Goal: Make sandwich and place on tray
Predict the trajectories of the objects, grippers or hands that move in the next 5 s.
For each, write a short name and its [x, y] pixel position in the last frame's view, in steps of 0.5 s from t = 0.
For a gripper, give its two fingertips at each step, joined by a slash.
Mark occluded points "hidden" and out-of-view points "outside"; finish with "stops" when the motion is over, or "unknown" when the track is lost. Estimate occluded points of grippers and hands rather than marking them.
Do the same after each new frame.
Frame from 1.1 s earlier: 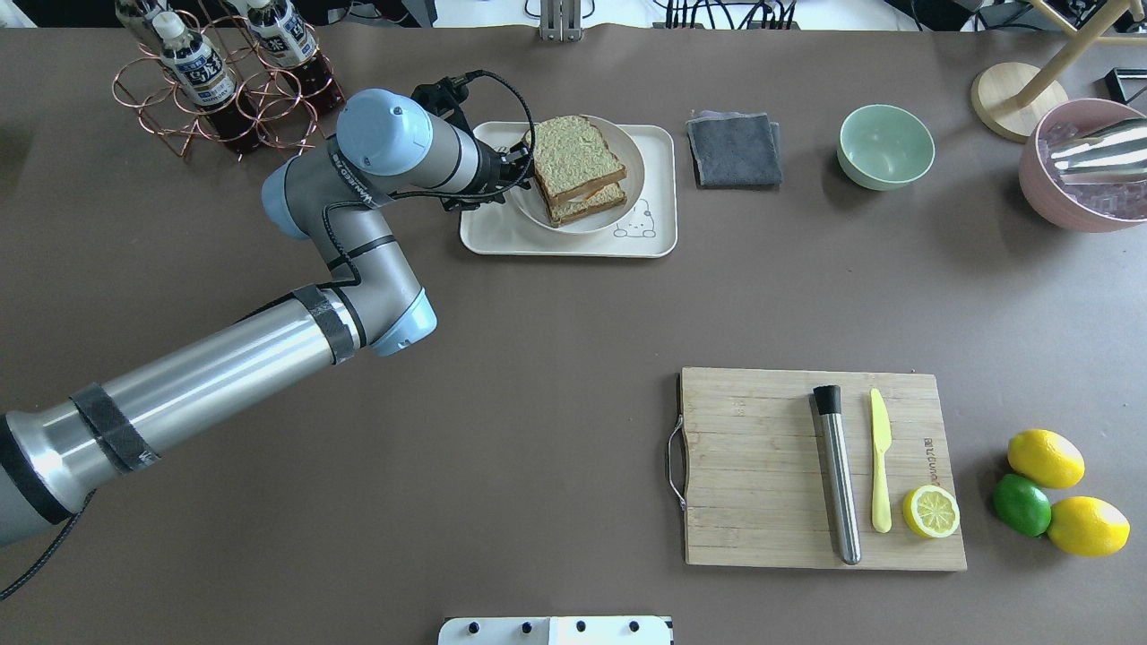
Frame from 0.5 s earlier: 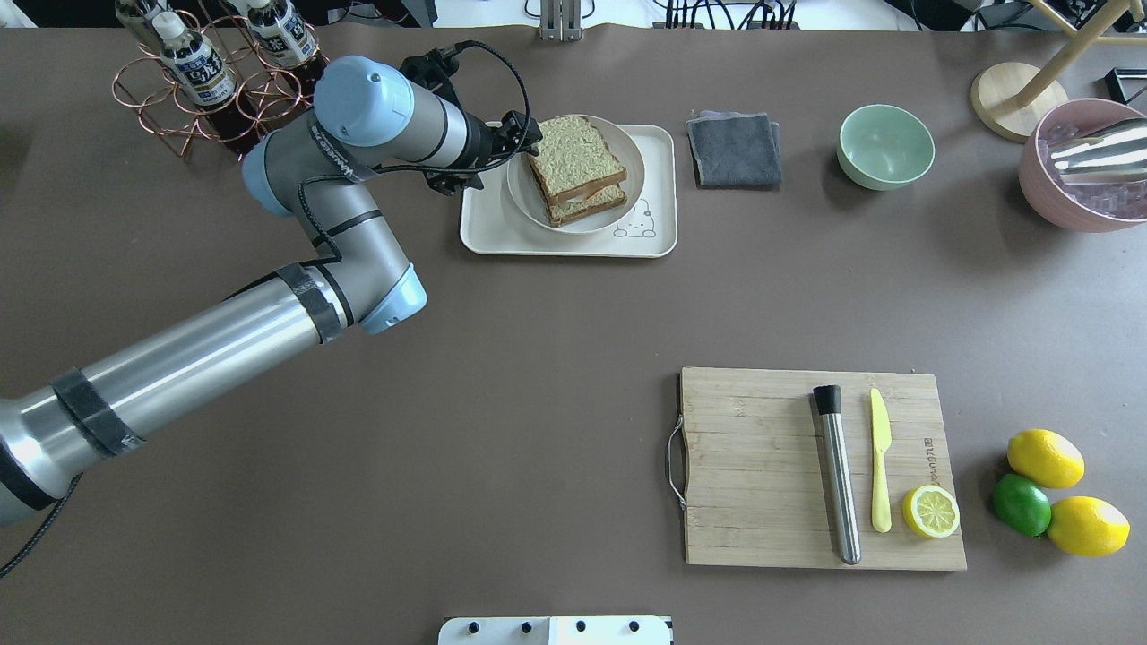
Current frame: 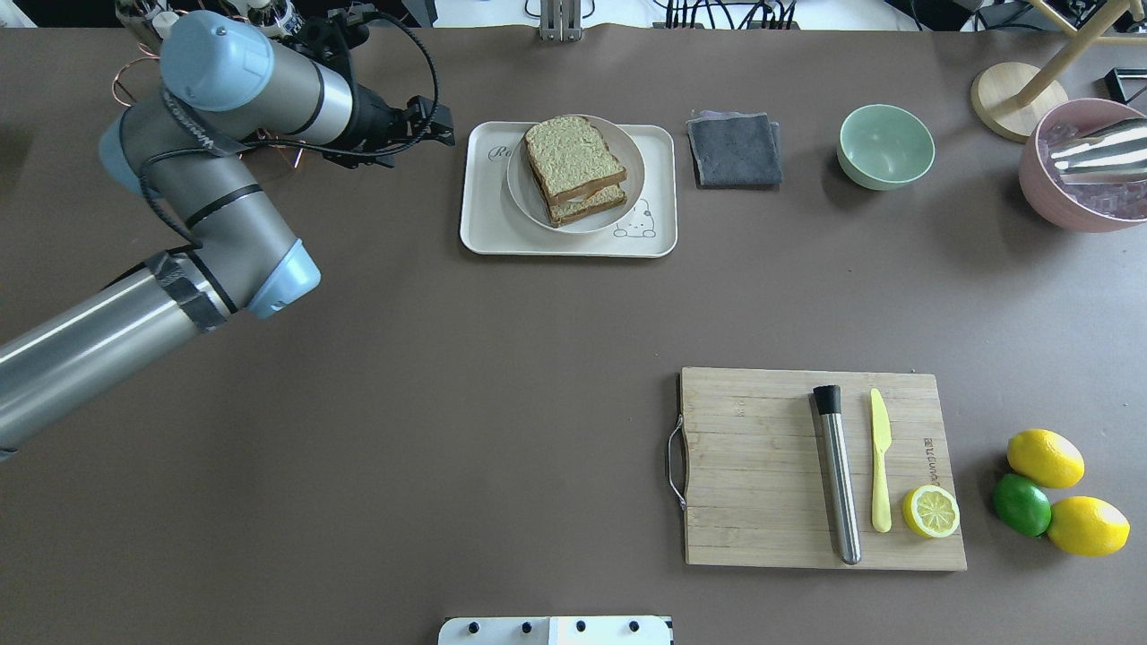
robot's left gripper: [394, 159]/[449, 139] [225, 113]/[285, 104] [15, 104]/[83, 112] outside outside outside outside outside outside stops

